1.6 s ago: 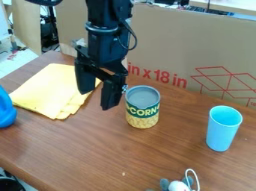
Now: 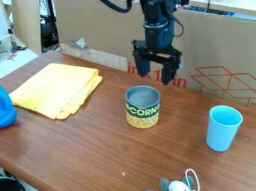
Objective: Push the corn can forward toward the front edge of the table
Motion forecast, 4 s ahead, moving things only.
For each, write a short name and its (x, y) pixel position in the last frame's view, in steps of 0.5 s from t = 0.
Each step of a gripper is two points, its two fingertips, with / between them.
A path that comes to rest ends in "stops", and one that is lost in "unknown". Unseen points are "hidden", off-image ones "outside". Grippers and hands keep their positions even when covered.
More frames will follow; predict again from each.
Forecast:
yellow and green corn can: (142, 107) (132, 117) (122, 128) (113, 138) (103, 145) (94, 153) (92, 155) stops
black robot gripper: (144, 75)/(166, 83) (134, 92)/(157, 100) (123, 108)/(147, 116) (113, 120)/(137, 128) (102, 115)/(126, 123) (91, 111)/(115, 117) (60, 79)/(86, 87) (51, 68)/(73, 78) (49, 66)/(70, 76)

